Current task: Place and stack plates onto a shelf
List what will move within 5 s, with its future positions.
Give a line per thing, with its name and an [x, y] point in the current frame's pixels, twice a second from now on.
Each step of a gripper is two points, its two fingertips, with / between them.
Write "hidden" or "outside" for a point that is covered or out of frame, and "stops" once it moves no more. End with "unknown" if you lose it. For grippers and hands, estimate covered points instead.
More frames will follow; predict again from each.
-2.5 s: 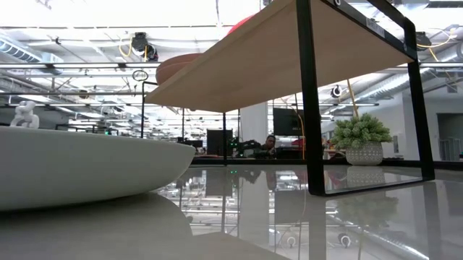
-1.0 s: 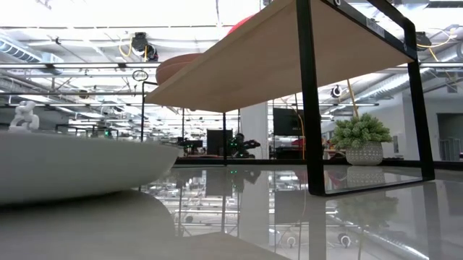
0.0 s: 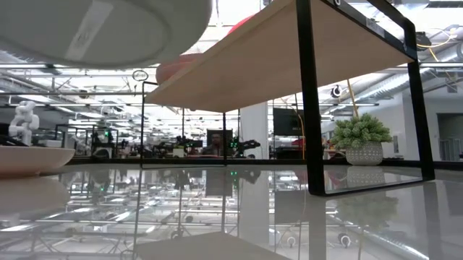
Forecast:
grey-green plate: [93, 17] [144, 10] [195, 3] [210, 1] [215, 19] [206, 44] [199, 60] stops
robot's left gripper: outside outside outside outside outside [177, 37]/[176, 37] [181, 52]/[180, 52] [192, 47]/[190, 47] [198, 39]/[193, 36] [193, 7]/[189, 0] outside

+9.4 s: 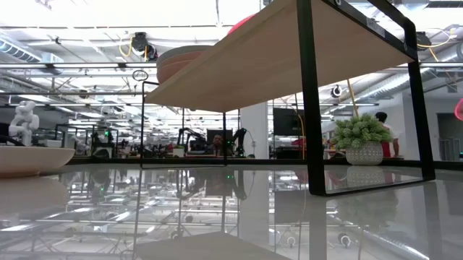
translucent orange plate: [462, 110] [460, 74] [460, 15] hidden hidden hidden [284, 17] [279, 23] [275, 28] stops
robot's left gripper: outside outside outside outside outside outside outside outside outside [113, 3]/outside [39, 58]/[19, 56]
robot's right gripper: outside outside outside outside outside outside [335, 17]/[335, 17] [338, 13]/[332, 13] outside outside outside

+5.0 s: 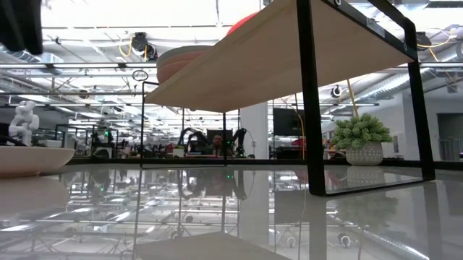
beige plate: [16, 160] [16, 160] [16, 160] [16, 160] [17, 155] [23, 131] [40, 69] [74, 21] [102, 9] [127, 4] [168, 1]
robot's left gripper: [39, 58]/[19, 56] [13, 108]/[2, 113] outside outside outside outside outside outside outside outside outside

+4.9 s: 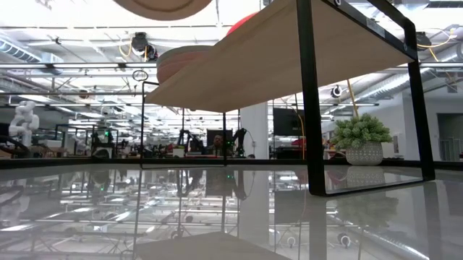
beige plate: [162, 1] [194, 1] [202, 3] [199, 24] [196, 45] [200, 46] [200, 47] [199, 53] [199, 57] stops
robot's left gripper: outside outside outside [182, 6]/[181, 6] [179, 38]/[178, 37] [190, 38]/[189, 37] [201, 35]/[196, 32] [207, 25]/[203, 19] outside outside outside

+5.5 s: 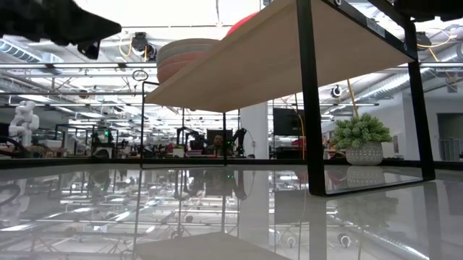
robot's left gripper: [119, 25]/[119, 24] [112, 44]/[112, 44] [111, 54]/[111, 54] [108, 48]/[108, 48] [108, 47]/[108, 47] [107, 50]/[107, 50] [108, 52]/[108, 52] [110, 54]/[110, 54] [102, 37]/[102, 37] [103, 46]/[103, 46] [109, 56]/[109, 56]
robot's right gripper: [394, 11]/[394, 11] [404, 23]/[404, 23] [401, 28]/[401, 28] [388, 48]/[388, 48] [376, 66]/[376, 66] [373, 74]/[373, 74] [376, 67]/[376, 67] [370, 68]/[370, 68] stops

